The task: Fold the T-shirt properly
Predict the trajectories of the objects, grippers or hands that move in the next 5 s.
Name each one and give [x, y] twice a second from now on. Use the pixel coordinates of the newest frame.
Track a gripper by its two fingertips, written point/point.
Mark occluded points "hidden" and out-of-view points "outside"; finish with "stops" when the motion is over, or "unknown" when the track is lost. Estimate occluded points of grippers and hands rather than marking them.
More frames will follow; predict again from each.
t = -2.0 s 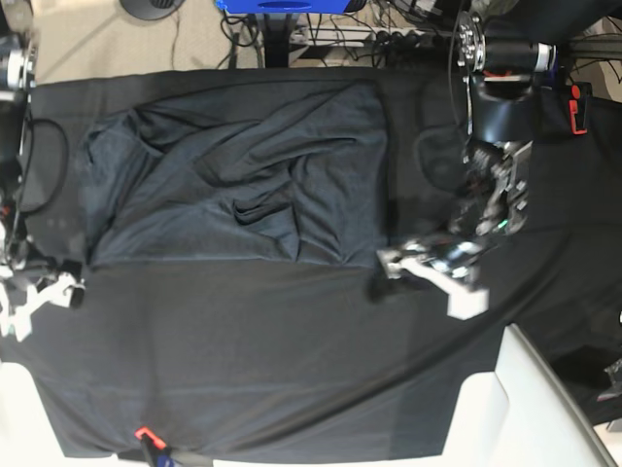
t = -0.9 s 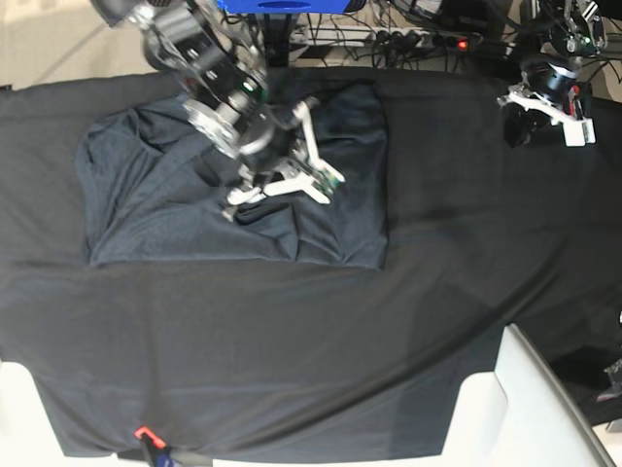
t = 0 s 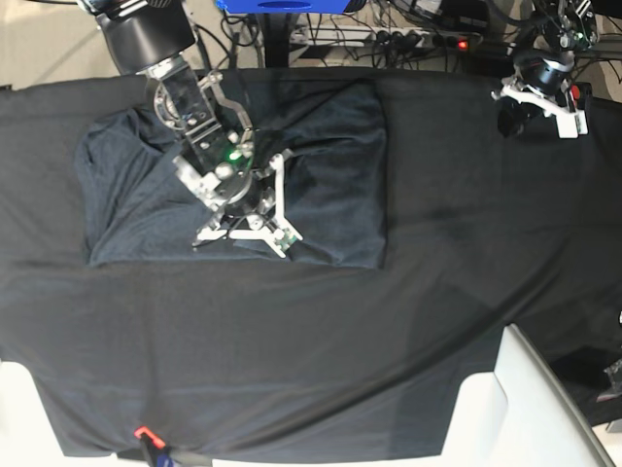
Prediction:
robot's right gripper: [265, 228]/[265, 228] [219, 250]/[218, 250] [231, 188]/[206, 203] [235, 175]/[208, 193] [226, 169]/[225, 170] [218, 136]/[216, 137] [219, 112]/[218, 113] [184, 131]/[144, 151] [50, 176]/[7, 170] [66, 175]/[36, 162] [95, 206]/[66, 193]

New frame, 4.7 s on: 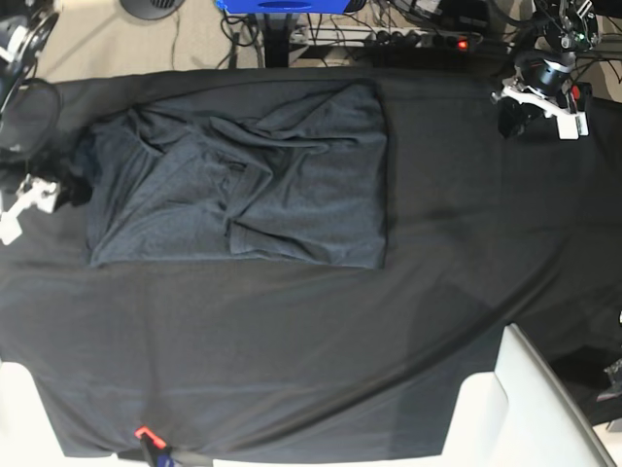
dark grey T-shirt: [240, 180] [242, 180] [244, 179] [250, 179] [257, 178] [266, 178] [287, 176] [307, 174] [317, 173] stops
robot's right gripper: [86, 198]/[57, 184] [111, 204]/[82, 192] [139, 198]/[110, 186] [161, 178]/[135, 174] [155, 174]/[148, 173] [172, 196]/[171, 196] [280, 184]/[279, 185] [326, 176]/[324, 176] [342, 164]/[341, 165] [357, 177]/[355, 177] [336, 180]/[334, 181]

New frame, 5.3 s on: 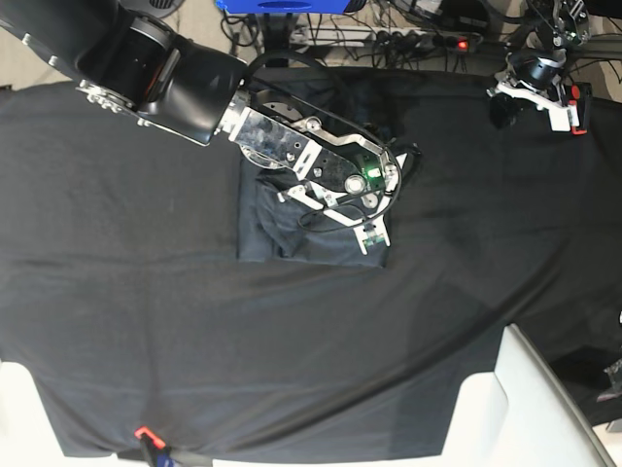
robot's left gripper: [502, 128]/[502, 128] [508, 134]/[508, 134] [512, 135]/[512, 135] [517, 137]/[517, 137] [517, 136]/[517, 136] [516, 135]/[515, 135] [516, 135]/[516, 135] [516, 135]/[516, 135] [516, 136]/[516, 136] [516, 137]/[516, 138] [520, 153]/[520, 153]
robot's right gripper: [365, 180]/[335, 189] [403, 167]/[374, 182] [442, 177]/[414, 195] [300, 198]/[298, 199] [283, 198]/[283, 198] [351, 233]/[350, 233] [350, 292]/[349, 292] [346, 232]/[346, 232] [337, 248]/[337, 248] [374, 247]/[374, 247] [387, 252]/[386, 252]

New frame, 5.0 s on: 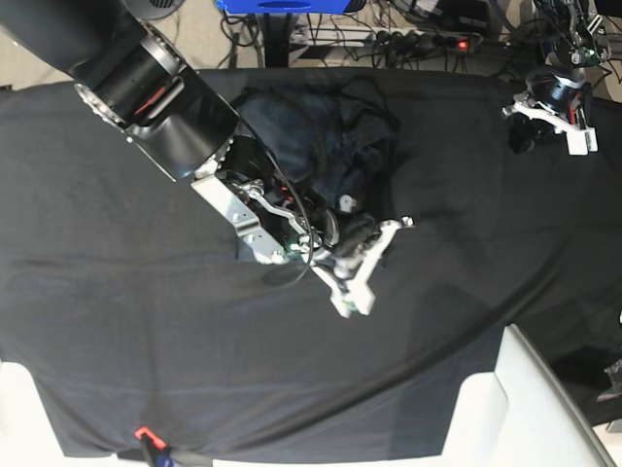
robot's left gripper: [520, 153]/[520, 153] [539, 145]/[539, 145] [546, 148]/[545, 148] [544, 147]/[544, 147] [525, 148]/[525, 148] [495, 161]/[495, 161] [486, 192]/[447, 188] [451, 184]/[416, 187] [422, 181]/[384, 185] [399, 195]/[365, 200] [372, 193]/[363, 195]
robot's right gripper: [387, 252]/[386, 252] [362, 189]/[361, 189] [364, 147]/[363, 147] [360, 140]/[360, 141] [375, 126]/[375, 127] [369, 168]/[369, 169] [308, 180]/[308, 180] [296, 169]/[295, 169] [299, 168]/[298, 168] [298, 169]/[298, 169] [284, 179]/[283, 180]

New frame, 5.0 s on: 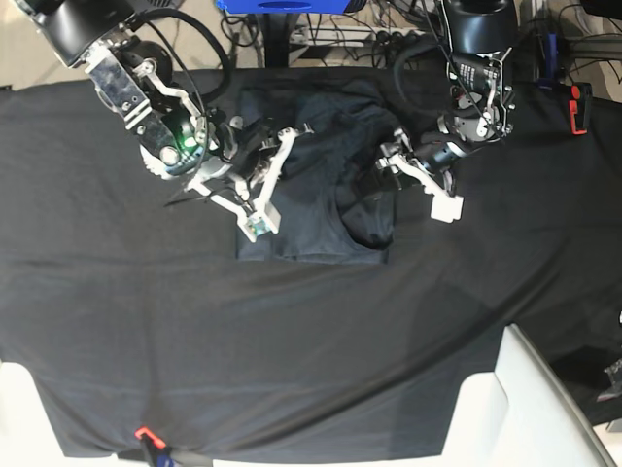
dark grey T-shirt: [317, 172] [318, 170] [329, 169] [325, 173] [320, 176] [316, 179] [305, 182] [296, 185] stops
robot's left gripper: [372, 193]/[363, 195] [364, 194]/[361, 194] [377, 190]/[373, 188] [357, 197]/[354, 194] [359, 193]/[355, 190] [349, 209]/[346, 205] [342, 217]/[340, 212] [319, 225]/[316, 221] [321, 228]/[318, 223] stops
robot's right gripper: [284, 179]/[283, 180] [278, 192]/[277, 192] [234, 222]/[233, 222] [202, 198]/[202, 198] [184, 235]/[184, 235] [184, 211]/[184, 211] [220, 144]/[220, 144] [252, 134]/[252, 134] [180, 172]/[180, 172] [159, 266]/[159, 266] [206, 233]/[206, 233]

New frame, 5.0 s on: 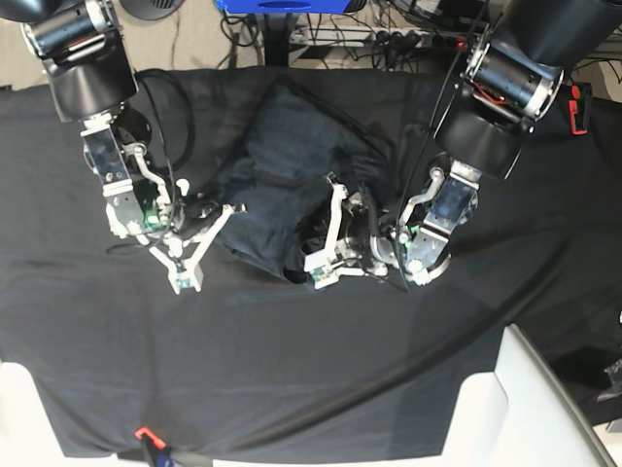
dark grey T-shirt: [296, 185] [296, 190] [282, 190] [277, 187] [271, 185] [269, 186] stops
robot's left gripper: [323, 226]/[321, 221] [309, 235]/[307, 230] [274, 240]/[273, 234] [245, 235]/[244, 229] [244, 229]/[244, 223] [257, 254]/[253, 221] [263, 312]/[257, 249] [278, 292]/[276, 283] [276, 156]/[276, 156] [305, 129]/[305, 128] [345, 123]/[345, 123]
robot's right gripper: [206, 233]/[206, 233] [209, 208]/[208, 208] [217, 168]/[217, 168] [217, 149]/[217, 149] [213, 149]/[213, 149] [213, 149]/[212, 149] [205, 150]/[204, 150] [159, 159]/[159, 159] [157, 157]/[156, 157] [132, 138]/[132, 138] [133, 136]/[132, 136]

